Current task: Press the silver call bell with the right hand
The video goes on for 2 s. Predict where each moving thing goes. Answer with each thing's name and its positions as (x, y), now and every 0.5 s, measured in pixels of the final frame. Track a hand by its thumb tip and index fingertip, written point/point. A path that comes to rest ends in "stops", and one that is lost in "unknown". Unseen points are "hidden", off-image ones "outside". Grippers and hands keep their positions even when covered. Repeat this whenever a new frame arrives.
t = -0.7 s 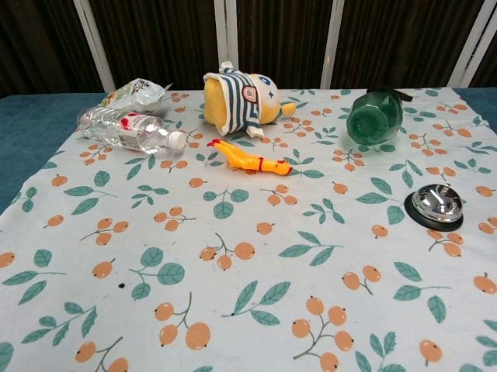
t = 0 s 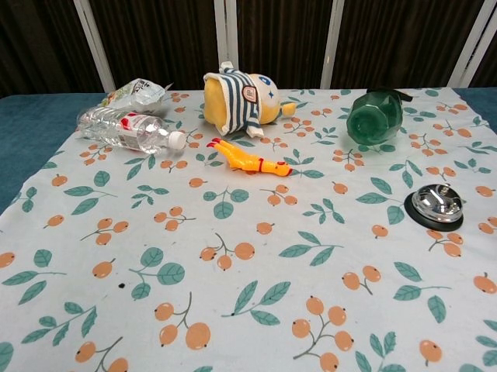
right robot hand: outside (495, 151)/(486, 113) (464, 156)/(406, 128) (443, 182)/(395, 159) (436, 195)/(390, 174)

